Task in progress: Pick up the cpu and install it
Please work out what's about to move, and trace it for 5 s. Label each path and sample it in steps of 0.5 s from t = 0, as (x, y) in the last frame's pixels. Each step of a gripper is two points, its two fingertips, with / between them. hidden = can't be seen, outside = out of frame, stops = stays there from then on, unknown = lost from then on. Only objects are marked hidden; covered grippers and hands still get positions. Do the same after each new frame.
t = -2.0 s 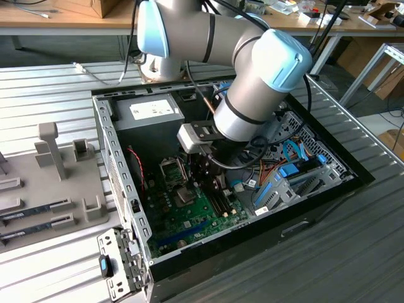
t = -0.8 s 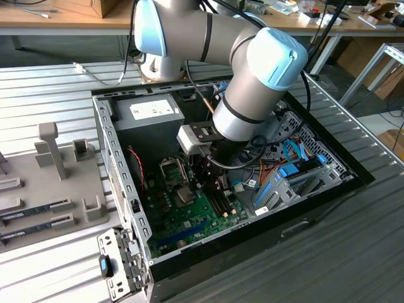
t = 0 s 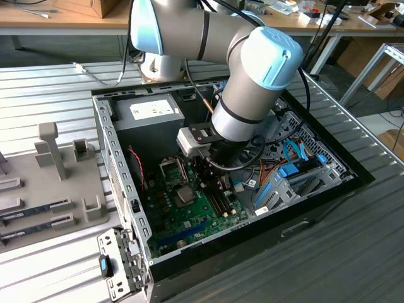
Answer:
gripper: (198, 187)/(198, 187) (196, 187)/(196, 188) (193, 187)/(193, 187) (193, 187)/(193, 187) (189, 181)/(196, 193) (185, 179)/(196, 195) (184, 181)/(196, 197) (181, 182)/(193, 198) (183, 182)/(195, 198) stops

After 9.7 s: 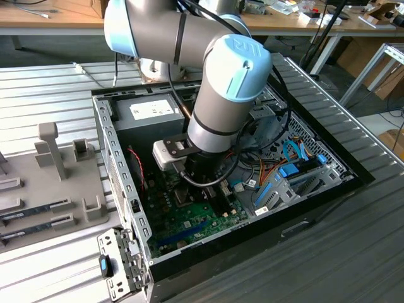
gripper: (184, 188)/(189, 199) (184, 190)/(190, 201) (180, 191)/(186, 203) (180, 192)/(186, 204) (180, 191)/(186, 203) (180, 191)/(186, 203) (182, 195)/(184, 199) (182, 196)/(183, 198) (181, 193)/(185, 201) (180, 190)/(186, 204) (180, 189)/(187, 203)

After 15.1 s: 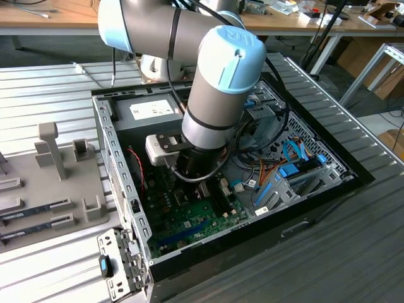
gripper: (179, 186)/(187, 203) (186, 190)/(188, 194) (195, 188)/(195, 188) (194, 183)/(194, 183) (195, 182)/(195, 182) (195, 182)/(195, 182) (193, 176)/(193, 176) (192, 171)/(192, 171) stops

